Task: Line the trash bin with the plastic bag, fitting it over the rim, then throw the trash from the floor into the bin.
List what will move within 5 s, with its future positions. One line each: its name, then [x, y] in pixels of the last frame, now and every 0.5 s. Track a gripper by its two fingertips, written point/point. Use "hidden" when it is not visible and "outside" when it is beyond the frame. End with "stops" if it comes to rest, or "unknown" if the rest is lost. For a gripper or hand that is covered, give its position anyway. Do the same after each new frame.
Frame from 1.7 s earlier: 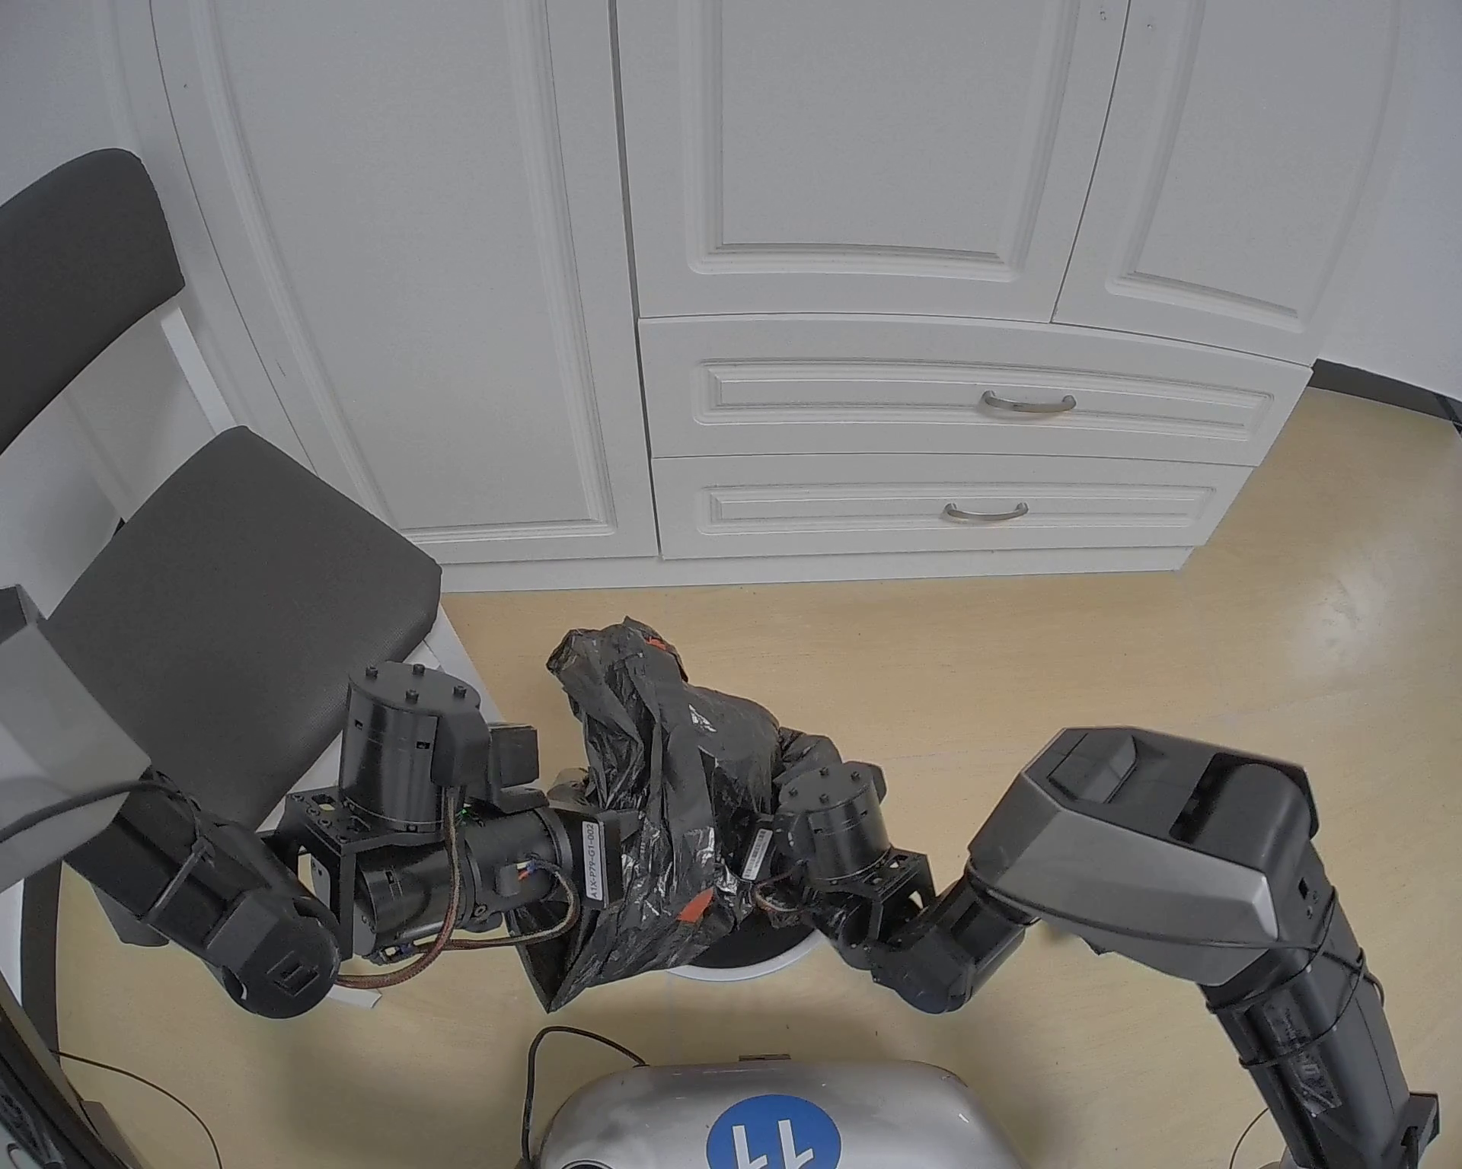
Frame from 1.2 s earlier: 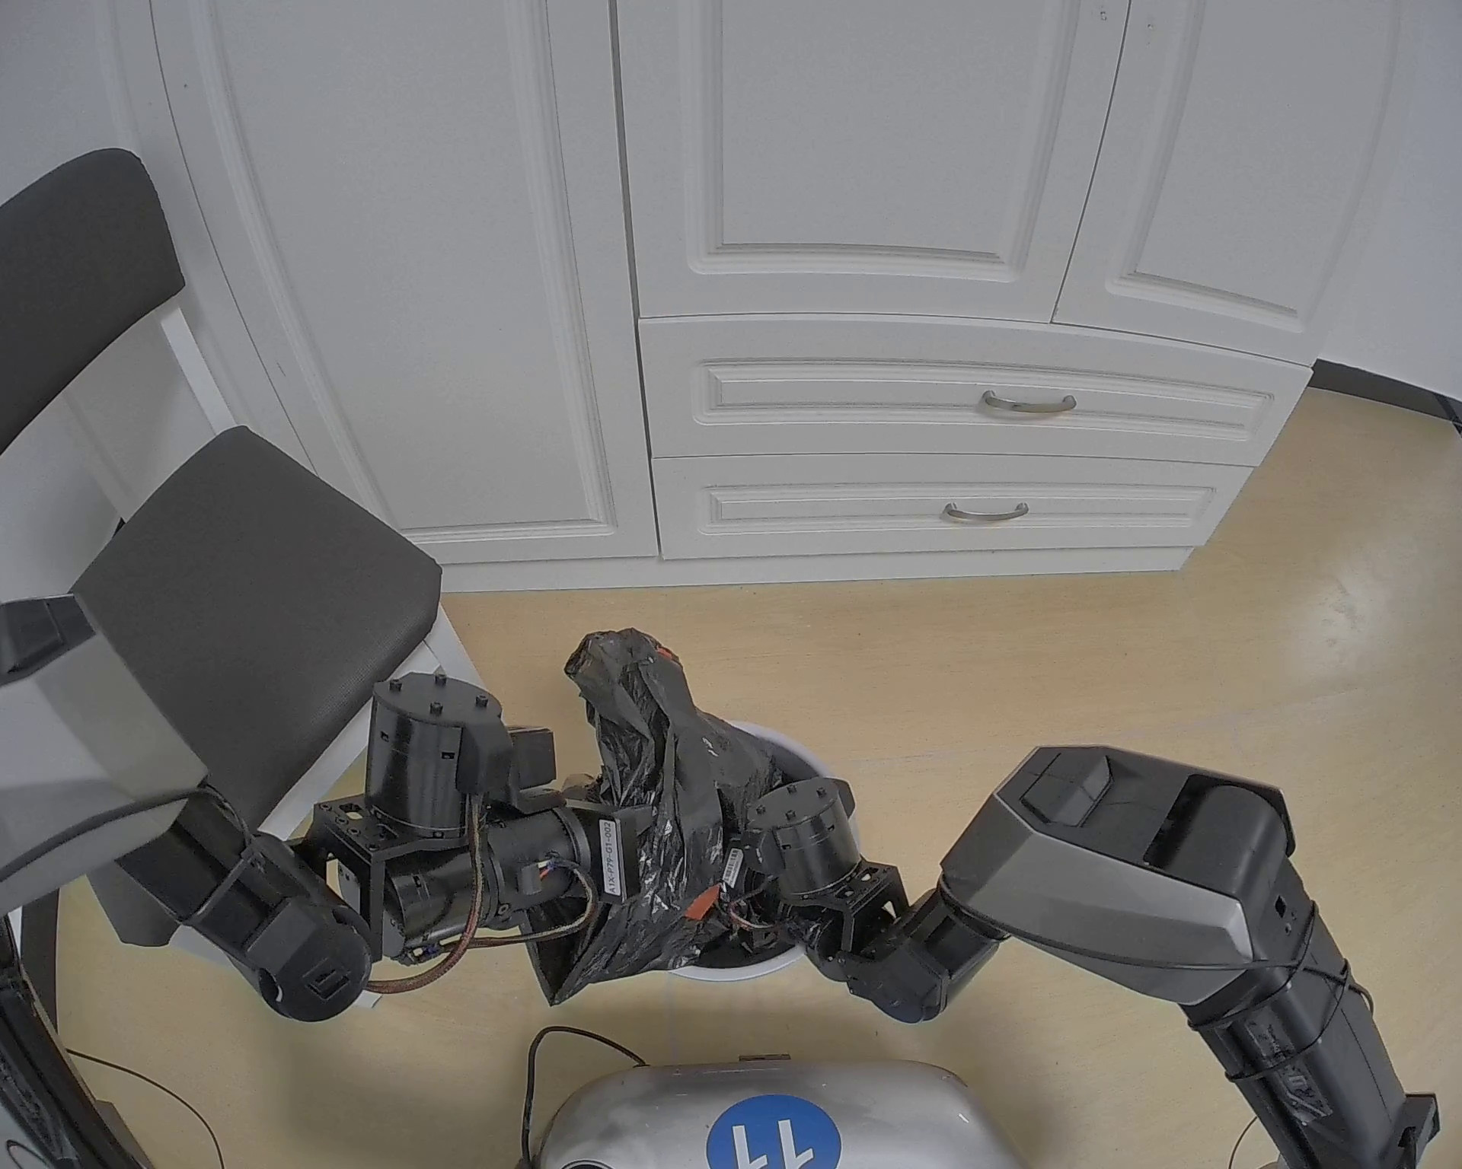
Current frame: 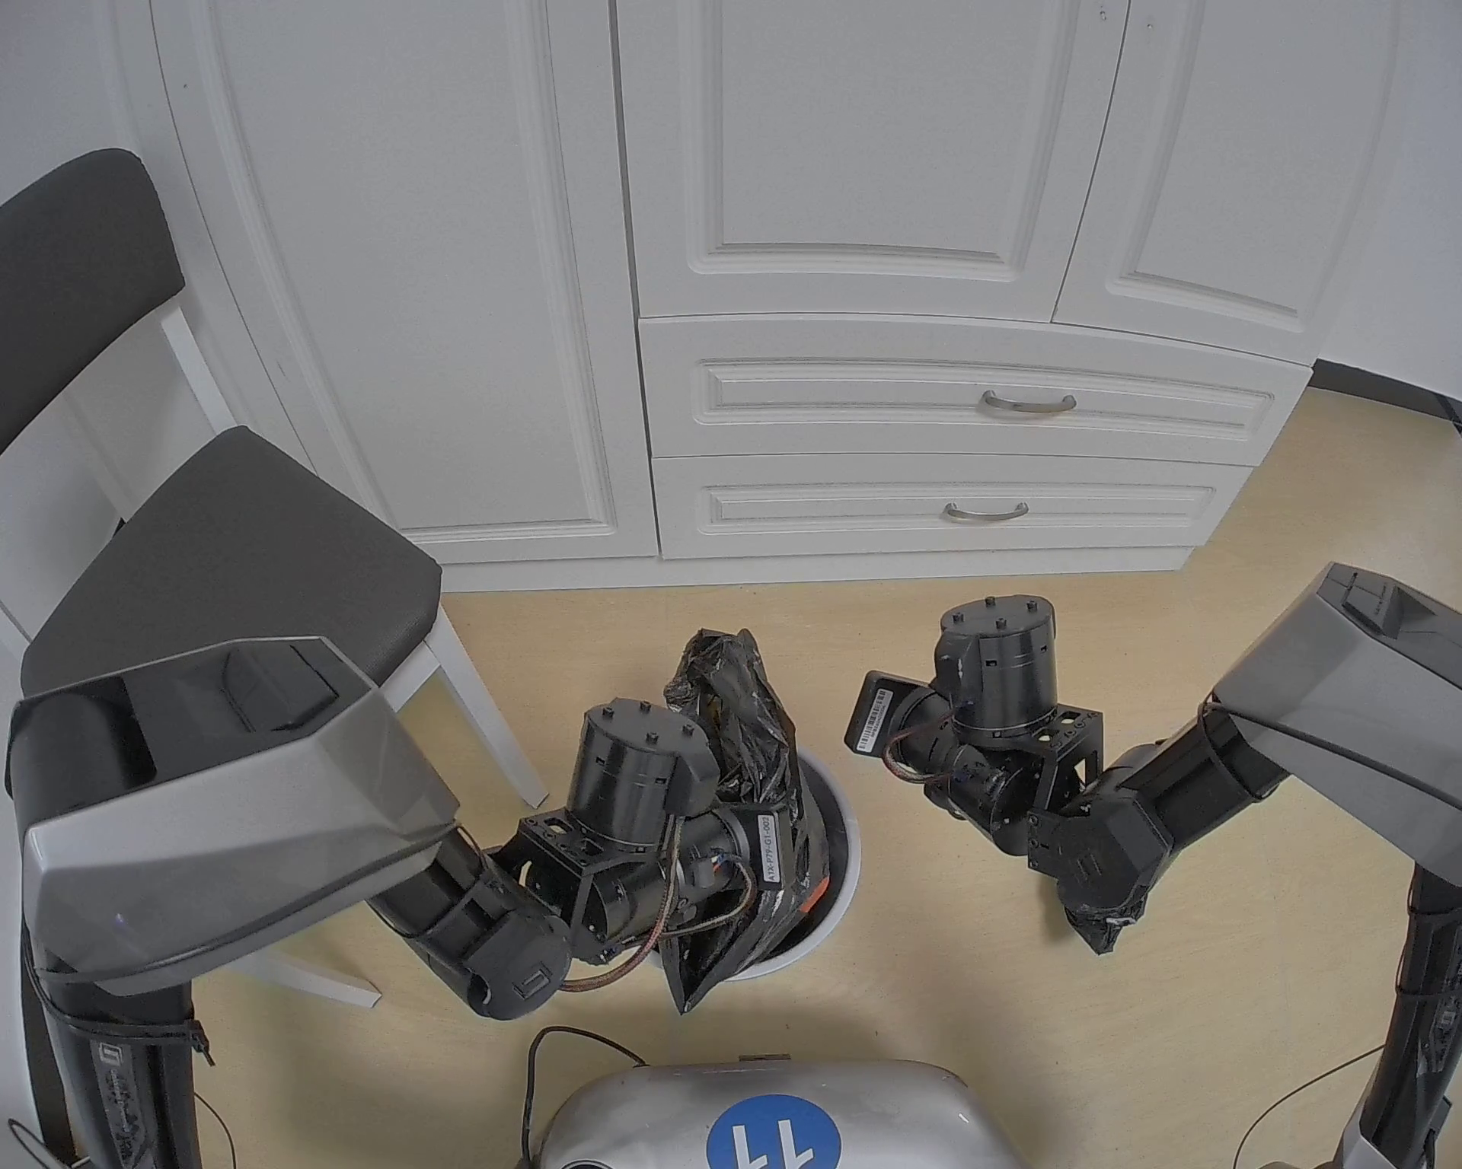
black plastic bag: [731, 822] [727, 822] [723, 822] [722, 822] [722, 822] [726, 822] [735, 825] [739, 829] [745, 841] [742, 862] [744, 869]
robot's left gripper: [771, 813]/[777, 813] [719, 813]/[733, 815] [665, 756]/[798, 781] [550, 729]/[677, 783] [558, 801]/[675, 857] [568, 805]/[685, 859] [579, 819]/[692, 873] [609, 844]/[616, 847] [569, 841]/[575, 845] [572, 881]/[578, 885] [609, 863]/[615, 865]
robot's right gripper: [879, 686]/[885, 687] [868, 692]/[874, 693] [850, 720]/[857, 720] [825, 757]/[832, 756] [815, 789]/[821, 788] [763, 825]/[888, 798] [816, 828]/[843, 823] [872, 855]/[878, 852] [913, 905]/[919, 901] [898, 958]/[903, 954] [874, 952]/[879, 949]

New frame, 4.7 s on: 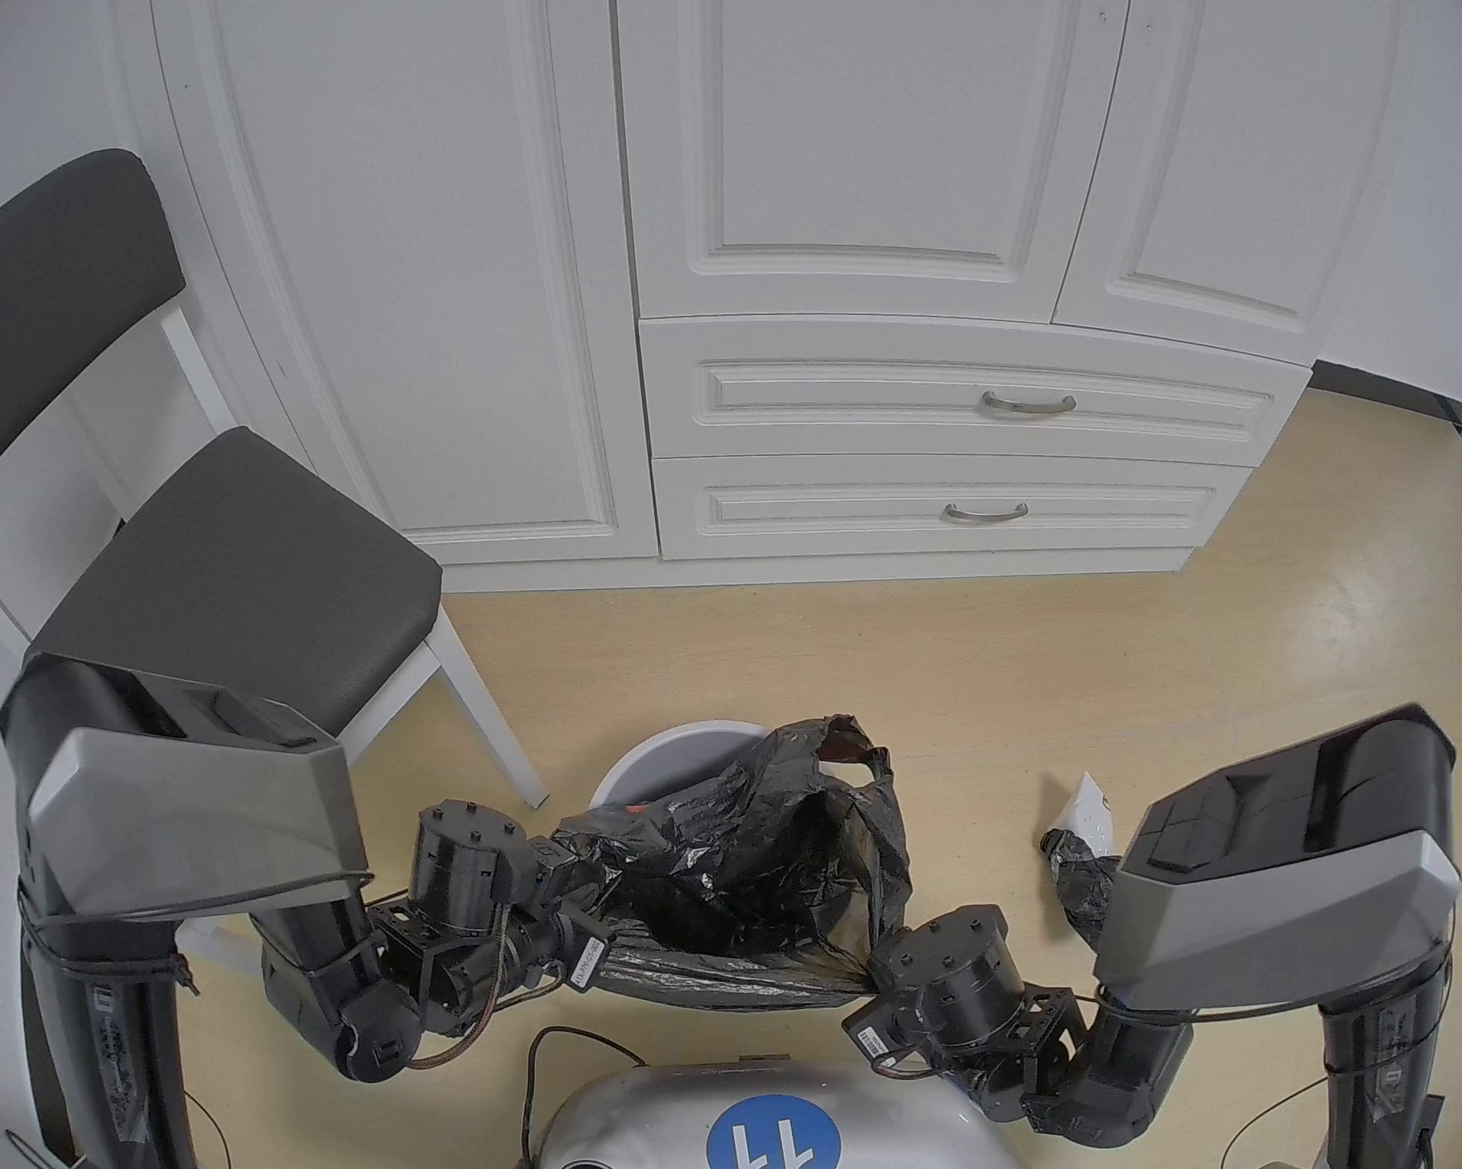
black plastic bag: [738, 872] [748, 867] [740, 880] [730, 895] [731, 895] [724, 898] [722, 900] [721, 897] [714, 884] [711, 864] [713, 833]
robot's left gripper: [586, 889]/[591, 892] [612, 843]/[618, 846] [571, 876]/[576, 880] [569, 885]/[574, 888] [565, 879]/[571, 883] [553, 879]/[559, 882] [484, 847]/[579, 913] [481, 840]/[577, 906] [478, 836]/[575, 901] [465, 809]/[565, 871] [463, 791]/[565, 852]
robot's right gripper: [876, 961]/[881, 957] [882, 944]/[888, 941] [882, 990]/[887, 986] [832, 1028]/[926, 951] [877, 983]/[958, 879] [775, 817]/[835, 687] [797, 851]/[796, 714] [794, 888]/[783, 762] [751, 832]/[749, 814] [751, 719]/[751, 713] [747, 646]/[748, 640]

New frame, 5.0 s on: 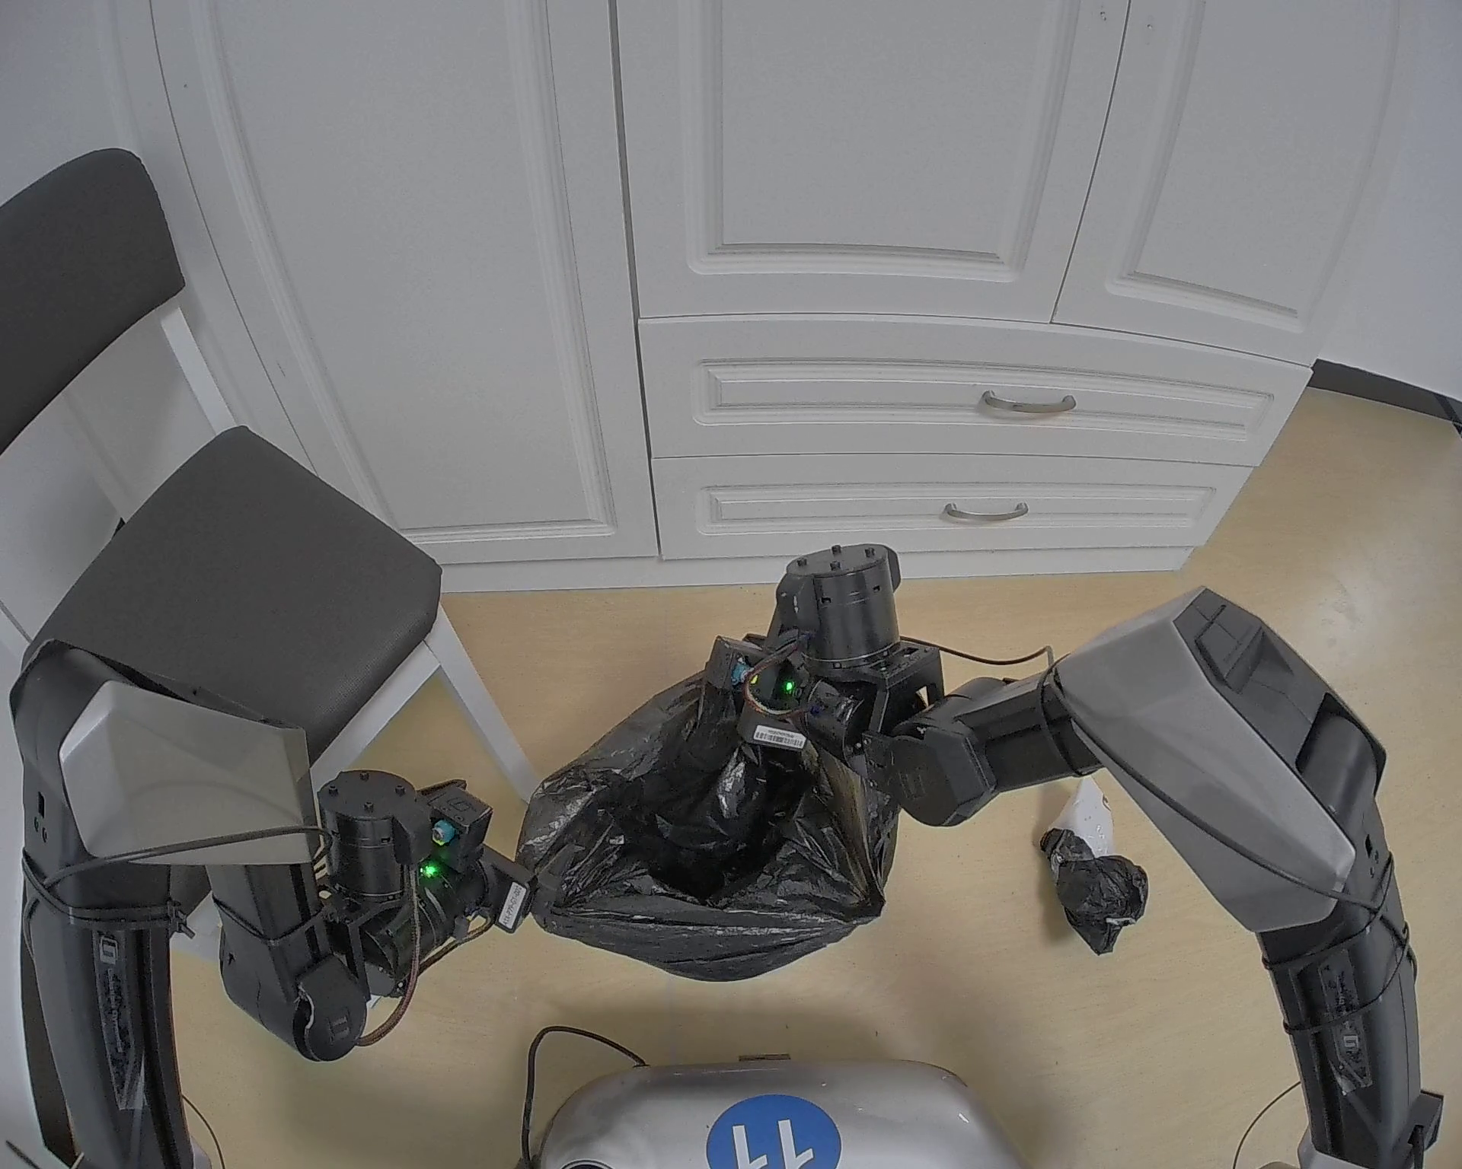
black plastic bag: [713, 833] [714, 833] [717, 832] [721, 829] [726, 826] [732, 828] [740, 837] [743, 846] stops
robot's left gripper: [463, 791]/[565, 852] [465, 787]/[568, 848] [484, 778]/[592, 831] [508, 784]/[618, 824] [494, 794]/[600, 810] [483, 785]/[589, 796] [485, 775]/[590, 780] [469, 788]/[574, 801] [471, 778]/[579, 799] [549, 819]/[668, 854] [541, 930]/[638, 1001]
robot's right gripper: [747, 646]/[748, 640] [736, 659]/[758, 602] [745, 716]/[822, 615] [773, 791]/[900, 770] [829, 809]/[941, 820] [904, 806]/[1004, 814] [914, 834]/[1010, 840] [915, 880]/[1013, 873] [904, 871]/[1009, 851] [882, 870]/[992, 841] [879, 882]/[991, 846]

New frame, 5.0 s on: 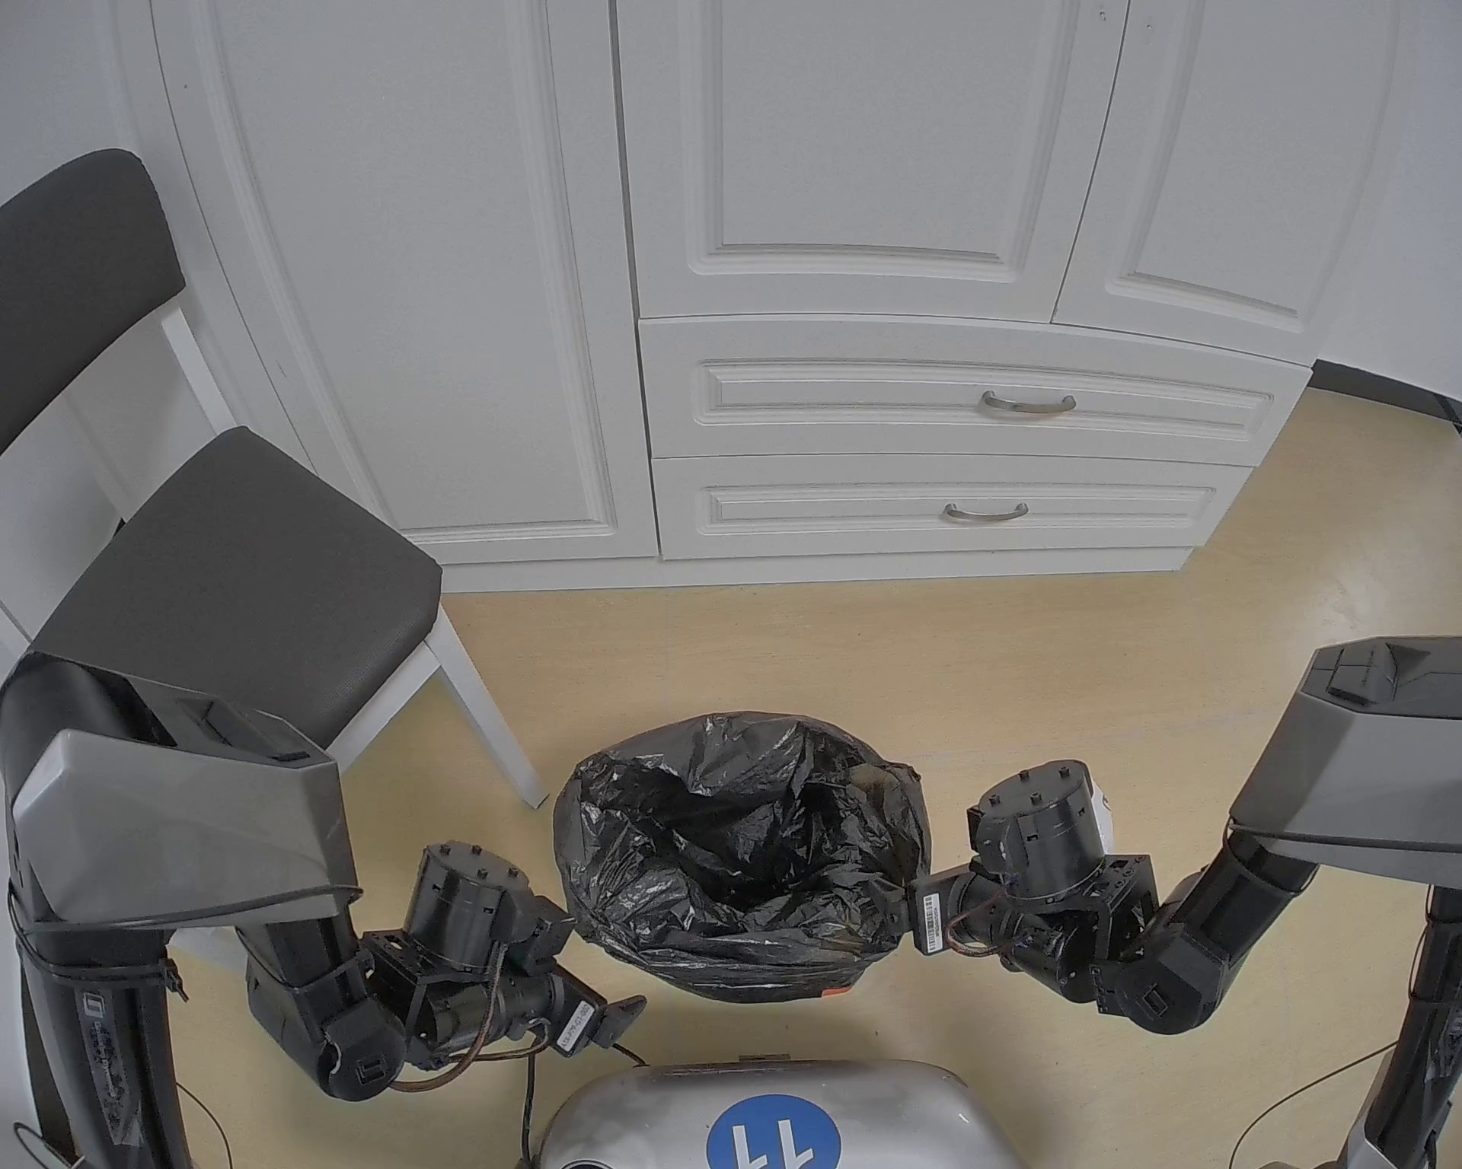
robot's left gripper: [541, 930]/[638, 1001] [519, 876]/[621, 939] [486, 809]/[593, 852] [470, 765]/[578, 792] [509, 778]/[618, 796] [485, 797]/[588, 811] [460, 781]/[561, 789] [464, 781]/[565, 788] [468, 783]/[569, 790] [467, 789]/[569, 795] [460, 777]/[566, 788]
robot's right gripper: [879, 882]/[991, 846] [841, 810]/[954, 793] [787, 733]/[892, 737] [837, 680]/[931, 703] [837, 676]/[928, 707] [809, 774]/[915, 770] [844, 735]/[942, 747] [823, 717]/[917, 739] [845, 686]/[929, 719] [846, 707]/[930, 738] [843, 689]/[931, 721]

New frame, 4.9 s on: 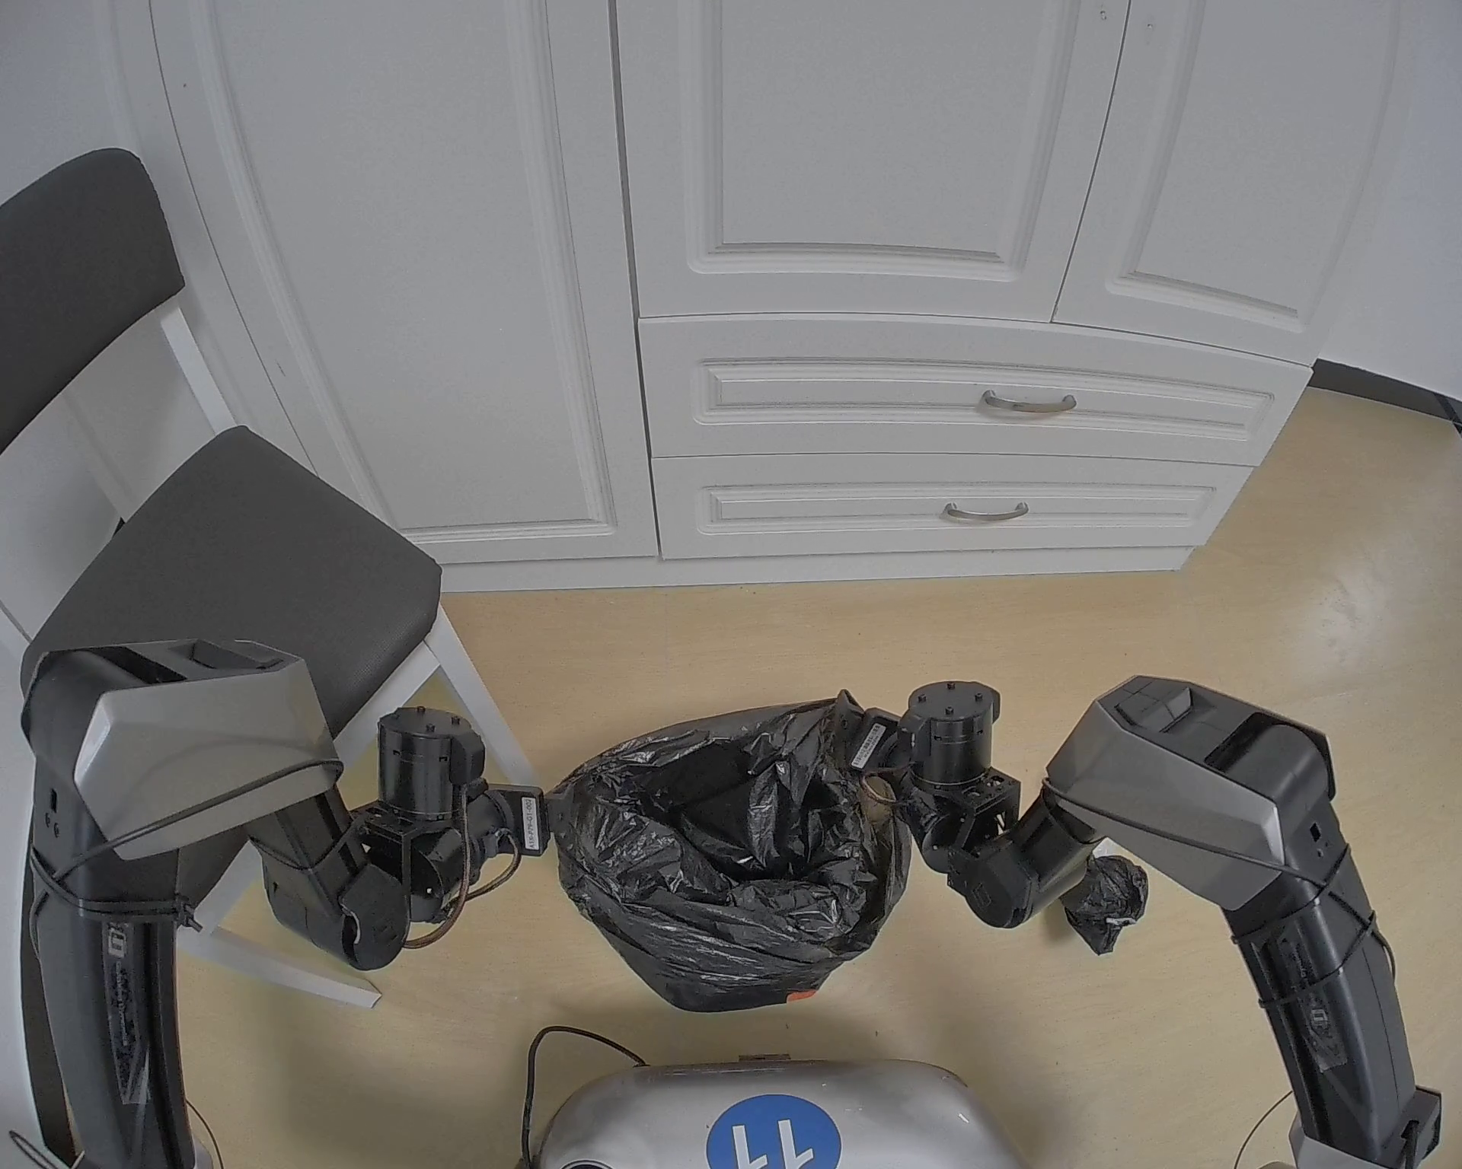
robot's left gripper: [461, 782]/[565, 790] [483, 820]/[593, 853] [470, 868]/[570, 905] [481, 871]/[578, 892] [461, 847]/[553, 878] [485, 834]/[581, 851] [491, 855]/[585, 872] [490, 849]/[583, 865] [472, 844]/[567, 866] [464, 846]/[560, 869] [451, 836]/[547, 859]
robot's right gripper: [846, 695]/[932, 727] [801, 724]/[905, 740] [798, 724]/[903, 738] [794, 731]/[899, 744] [793, 734]/[898, 748] [797, 738]/[901, 751] [799, 746]/[902, 759] [799, 747]/[902, 759] [800, 737]/[904, 750] stops

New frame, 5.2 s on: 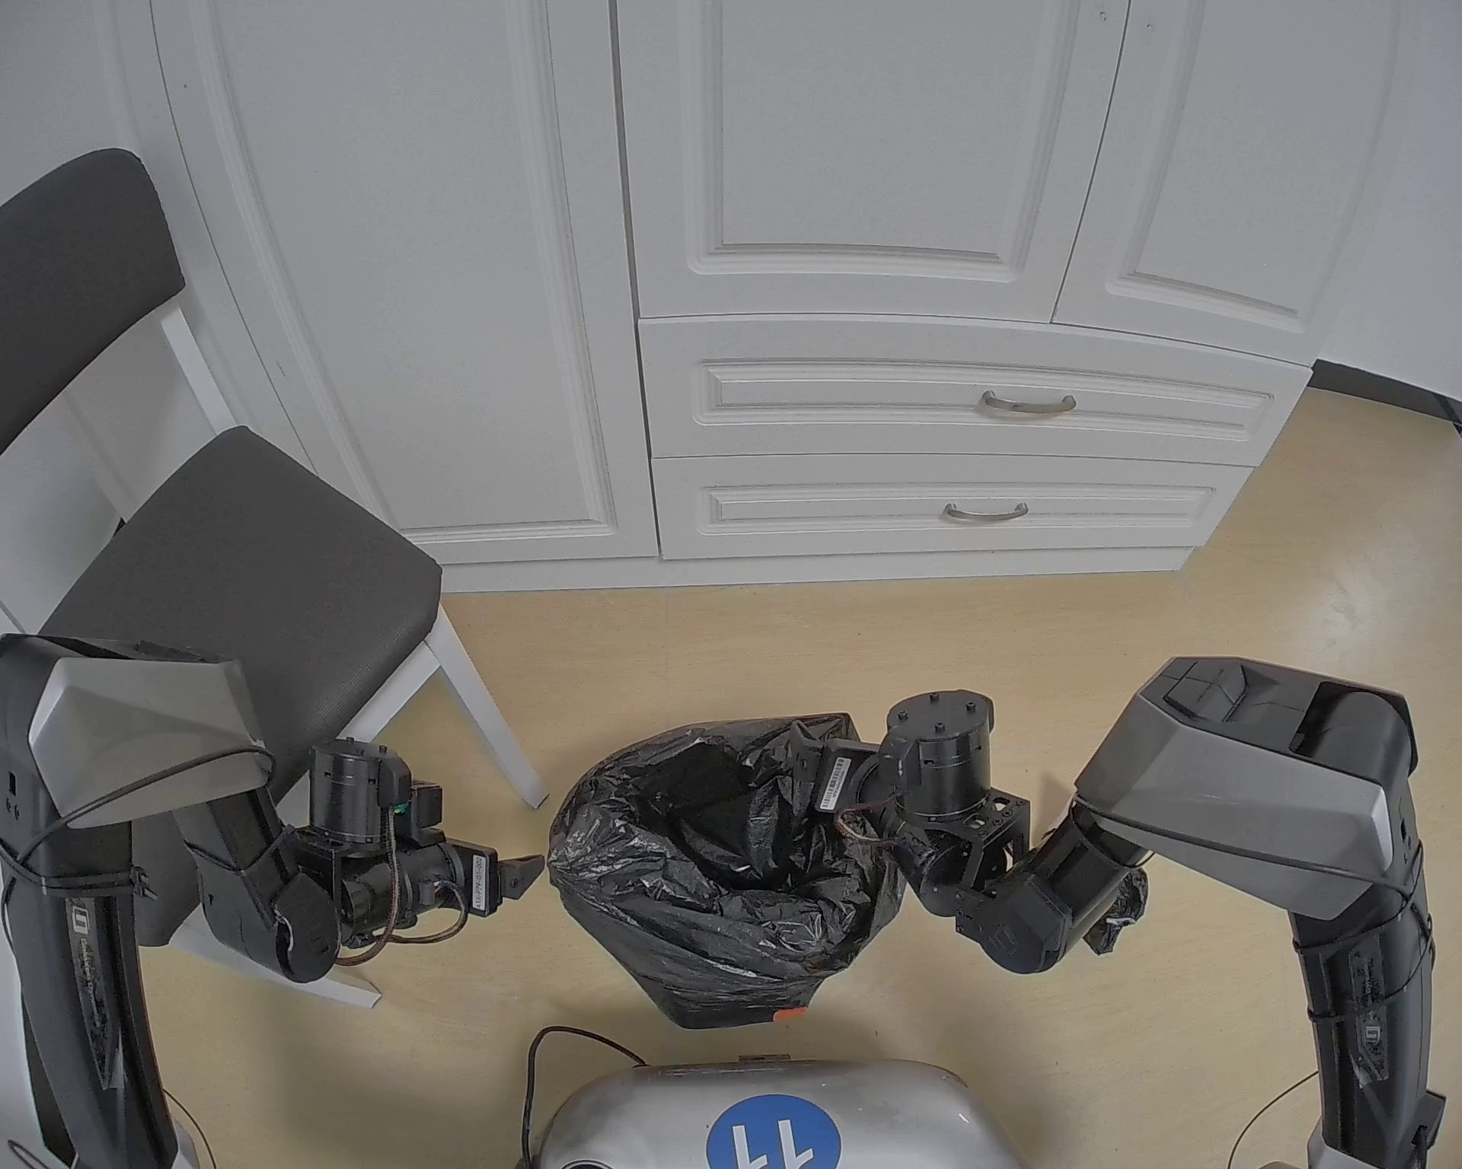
robot's left gripper: [443, 840]/[538, 863] [452, 844]/[548, 869] [466, 857]/[561, 883] [470, 866]/[563, 882] [464, 874]/[556, 891] [440, 872]/[531, 895] [437, 852]/[528, 877] [433, 829]/[527, 856] [435, 823]/[529, 849] [463, 846]/[557, 876] [491, 857]/[583, 882]
robot's right gripper: [800, 727]/[905, 741] [795, 730]/[901, 744] [789, 743]/[895, 755] [789, 744]/[894, 756] [736, 761]/[848, 743] [709, 761]/[715, 759] [684, 805]/[689, 803] [598, 848]/[603, 846] [575, 852]/[580, 850] [622, 824]/[627, 822] [695, 780]/[701, 779]

